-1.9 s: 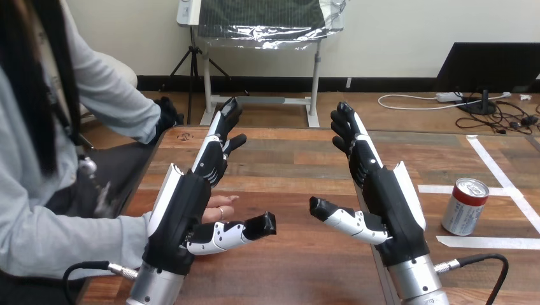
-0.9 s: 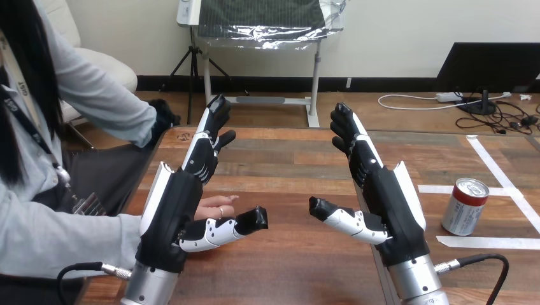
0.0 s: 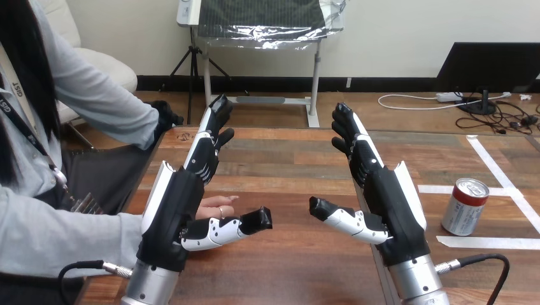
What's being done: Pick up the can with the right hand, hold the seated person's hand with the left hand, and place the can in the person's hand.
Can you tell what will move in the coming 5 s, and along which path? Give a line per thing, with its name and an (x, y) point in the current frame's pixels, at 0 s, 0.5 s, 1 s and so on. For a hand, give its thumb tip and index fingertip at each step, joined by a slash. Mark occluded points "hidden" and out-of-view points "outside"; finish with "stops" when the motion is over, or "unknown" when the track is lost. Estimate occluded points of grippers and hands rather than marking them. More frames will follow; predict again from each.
left robot hand: (270, 218)/(224, 95) (271, 218)/(224, 94) (271, 218)/(224, 94) (271, 218)/(224, 94) (269, 217)/(222, 93) (266, 215)/(217, 91) (262, 214)/(213, 90) (261, 214)/(213, 90) stops
right robot hand: (310, 205)/(341, 104) (311, 205)/(342, 103) (313, 205)/(342, 103) (323, 195)/(356, 98) (346, 168)/(396, 71) (369, 142)/(433, 39) (395, 122)/(467, 21) (421, 110)/(501, 18) (429, 103)/(516, 21) (436, 112)/(526, 37) (442, 123)/(534, 60)

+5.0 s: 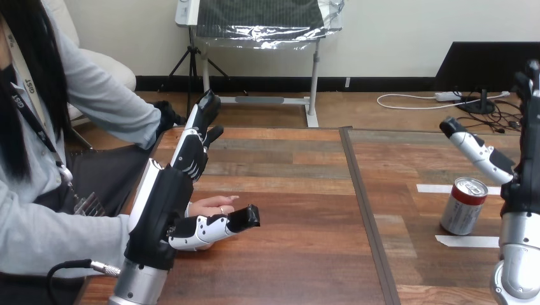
left robot hand: (257, 216)/(211, 90) (256, 215)/(208, 89) (246, 210)/(196, 87) (238, 207)/(187, 85) stops
right robot hand: (442, 123)/(534, 60) (440, 133)/(532, 77) (435, 142)/(524, 88) (432, 152)/(517, 102) (433, 164)/(514, 120) (428, 174)/(504, 136) (426, 180)/(496, 148) (425, 183)/(494, 152) (428, 185)/(494, 158) stops

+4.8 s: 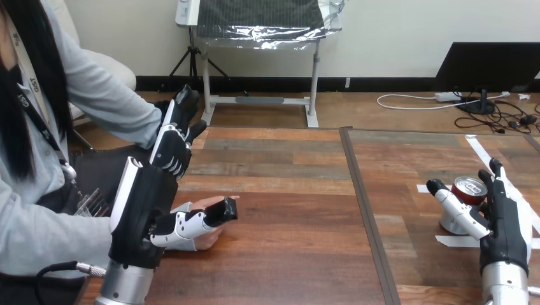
silver and red drink can: (465, 206) (462, 207) (459, 207) (456, 207) (445, 210) (440, 213) (439, 210) (439, 202) (440, 193) (435, 182) (424, 174)
left robot hand: (235, 209)/(187, 85) (235, 208)/(187, 83) (235, 208)/(187, 80) (235, 207)/(186, 78) (234, 207)/(185, 74) (233, 207)/(184, 73) (234, 207)/(185, 73) (234, 207)/(187, 74) (234, 206)/(189, 75) (242, 210)/(193, 78) (257, 216)/(221, 94)
right robot hand: (429, 183)/(494, 158) (429, 190)/(489, 166) (429, 197)/(484, 174) (429, 203)/(478, 180) (431, 195)/(467, 182) (430, 192)/(462, 184) (431, 190)/(462, 182) (431, 183)/(462, 174) (431, 175)/(462, 166) (427, 165)/(457, 154) (416, 158)/(445, 146)

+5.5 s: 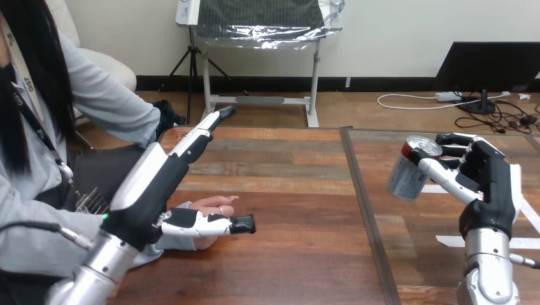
silver and red drink can: (414, 169) (409, 165) (401, 158) (390, 151) (384, 149) stops
left robot hand: (254, 224)/(235, 109) (244, 233)/(239, 128) (237, 241)/(245, 150) (228, 241)/(243, 161) (217, 241)/(234, 166) (206, 248)/(222, 175) (195, 254)/(210, 184) (186, 262)/(197, 194) (179, 259)/(192, 193) (175, 256)/(190, 194) (173, 257)/(188, 198)
right robot hand: (409, 154)/(436, 139) (403, 150)/(430, 134) (395, 144)/(422, 127) (383, 139)/(411, 119) (376, 138)/(404, 117) (377, 141)/(404, 119) stops
person's hand with ring: (238, 198)/(233, 211) (238, 198)/(233, 212) (239, 199)/(233, 213) (240, 200)/(234, 214) (242, 202)/(235, 216) (245, 207)/(238, 219) (247, 211)/(240, 223) (252, 217)/(242, 227) (256, 221)/(246, 230) (260, 224)/(249, 232) (263, 225)/(252, 233)

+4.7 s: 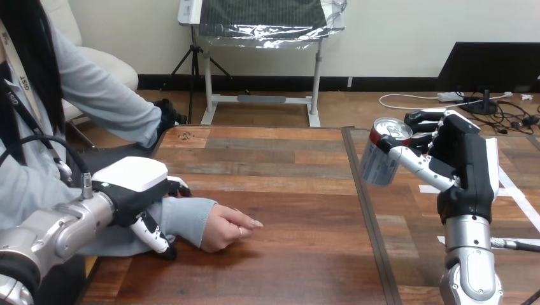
silver and red drink can: (386, 152) (386, 154) (385, 155) (384, 155) (383, 156) (380, 161) (374, 171) (367, 182) (358, 192) (344, 195) (332, 198)
left robot hand: (174, 256)/(190, 195) (173, 257)/(187, 200) (170, 255)/(185, 198) (170, 254)/(185, 197) (174, 254)/(187, 196) (177, 253)/(187, 196) (181, 253)/(190, 197) (186, 252)/(195, 197) (192, 250)/(201, 195) (204, 242)/(212, 185) (213, 235)/(220, 178)
right robot hand: (379, 142)/(405, 118) (378, 145)/(404, 120) (377, 145)/(403, 120) (377, 146)/(402, 120) (375, 147)/(401, 122) (373, 151)/(399, 127) (368, 161)/(391, 137) (361, 171)/(382, 147) (353, 180)/(372, 156) (337, 184)/(356, 158) (324, 189)/(343, 161)
person's hand with ring: (262, 225)/(251, 233) (264, 226)/(253, 233) (266, 226)/(255, 234) (267, 227)/(256, 234) (268, 227)/(257, 235) (268, 227)/(258, 236) (270, 217)/(269, 236) (272, 205)/(283, 237) (275, 192)/(298, 235) (285, 177)/(317, 223) (289, 167)/(328, 212)

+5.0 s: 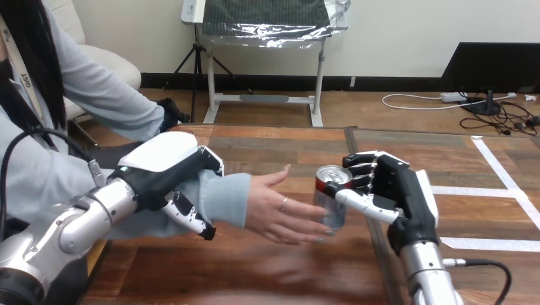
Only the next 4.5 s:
silver and red drink can: (332, 198) (317, 199) (300, 201) (300, 193) (301, 187) (302, 183) (302, 179) (303, 174) stops
left robot hand: (213, 235)/(220, 178) (219, 233)/(227, 175) (227, 232)/(235, 174) (227, 230)/(236, 172) (230, 227)/(237, 170) (232, 226)/(239, 168) (233, 225)/(240, 166) (235, 223)/(246, 160) (249, 220)/(264, 143) (257, 222)/(267, 125)
right robot hand: (324, 189)/(343, 161) (310, 190)/(327, 162) (292, 193)/(308, 163) (292, 184)/(309, 155) (293, 179)/(310, 148) (293, 174)/(311, 143) (293, 172)/(311, 139) (287, 177)/(306, 135) (280, 176)/(309, 122) (287, 171)/(321, 112)
person's hand with ring: (289, 167)/(328, 212) (292, 175)/(334, 226) (289, 181)/(331, 222) (291, 177)/(326, 211) (292, 172)/(328, 205) (292, 168)/(328, 200) (291, 165)/(329, 196) (289, 163)/(326, 190) stops

